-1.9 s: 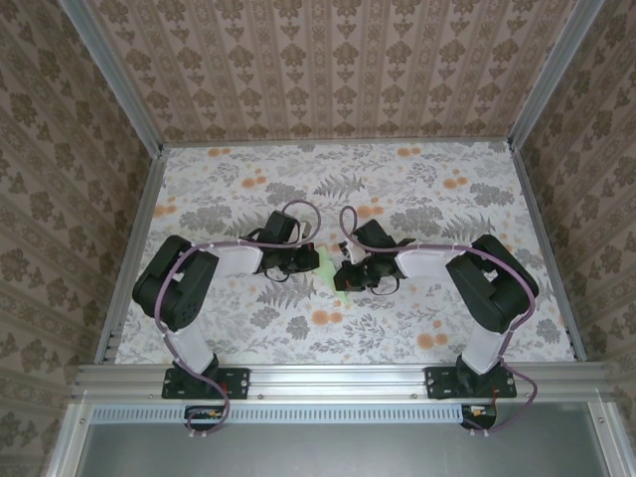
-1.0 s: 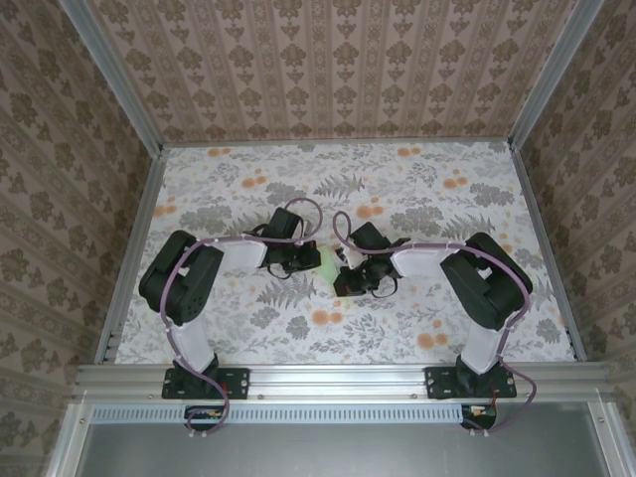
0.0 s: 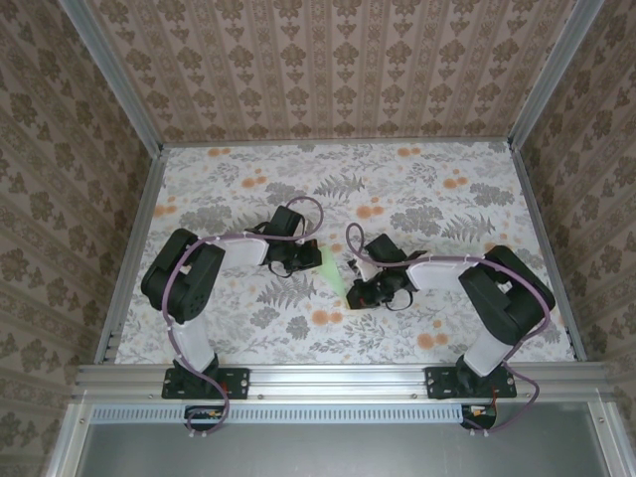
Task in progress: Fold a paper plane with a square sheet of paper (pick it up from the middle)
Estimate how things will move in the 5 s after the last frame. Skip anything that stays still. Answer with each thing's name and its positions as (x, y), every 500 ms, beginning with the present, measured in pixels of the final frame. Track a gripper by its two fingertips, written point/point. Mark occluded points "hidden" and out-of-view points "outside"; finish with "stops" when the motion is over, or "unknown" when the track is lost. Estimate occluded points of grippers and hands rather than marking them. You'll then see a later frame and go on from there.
green paper plane: (331, 271) (331, 271) (331, 271) (331, 271) (329, 274) (327, 274) (334, 268) (348, 258) (349, 264) (346, 269) (346, 269)
robot's left gripper: (318, 263)/(319, 263) (313, 258)/(323, 256) (314, 258)/(338, 256) (313, 264)/(336, 263) (315, 268)/(327, 266) (315, 264)/(322, 263) (320, 258)/(320, 258) (336, 248)/(336, 248) (336, 262)/(337, 262) (330, 269)/(331, 269) (331, 268)/(331, 268)
robot's right gripper: (348, 307)/(349, 307) (350, 272)/(364, 271) (367, 258)/(391, 260) (379, 253)/(406, 258) (379, 253)/(406, 258) (379, 254)/(405, 260) (379, 254)/(405, 260) (382, 250)/(407, 257) (368, 258)/(376, 259) (346, 271)/(353, 271) (344, 272)/(353, 272)

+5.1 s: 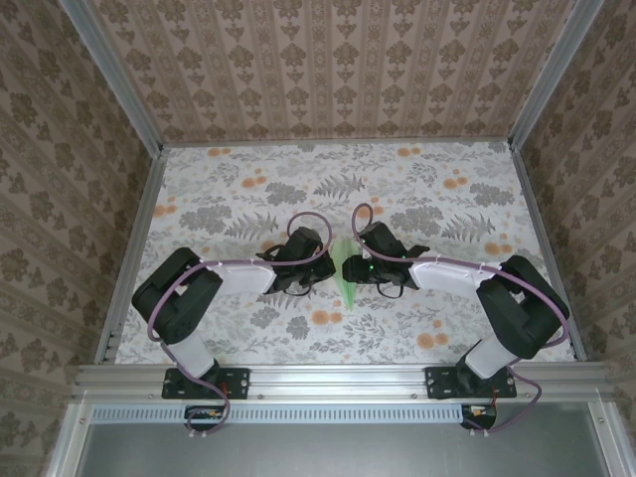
green paper plane: (346, 269) (347, 269) (347, 270) (351, 271) (356, 271) (362, 271) (360, 271) (348, 245) (348, 217) stops
robot's left gripper: (331, 268)/(331, 268) (332, 268)/(332, 268) (333, 268)/(333, 268) (331, 268)/(334, 267) (309, 267)/(327, 258) (285, 269)/(314, 256) (277, 273)/(308, 260) (261, 269)/(292, 254) (252, 267)/(284, 254) (252, 268)/(284, 256) (241, 251)/(274, 240)
robot's right gripper: (345, 272)/(355, 273) (341, 277)/(355, 278) (342, 283)/(354, 284) (350, 281)/(352, 281) (365, 278)/(365, 278) (364, 283)/(367, 282) (361, 283)/(365, 283) (352, 254)/(352, 254) (349, 230)/(351, 230) (348, 235)/(352, 235) (342, 220)/(359, 220)

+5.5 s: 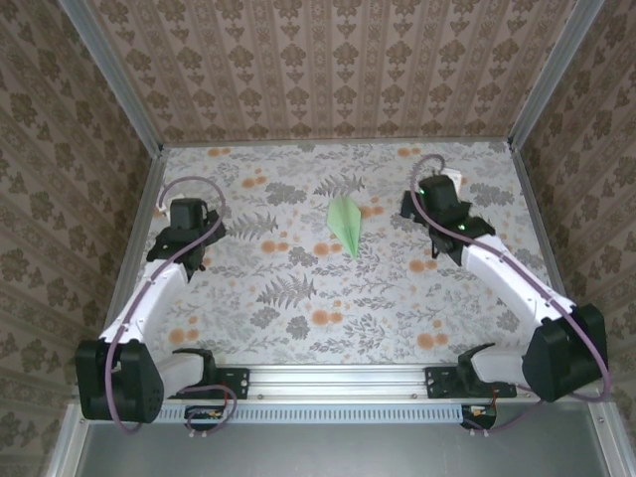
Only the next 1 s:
robot's left gripper: (174, 237)/(209, 221) (173, 239)/(208, 231) (188, 231)/(222, 228)
robot's right gripper: (412, 198)/(450, 206) (446, 226)/(482, 235) (434, 220)/(468, 224)

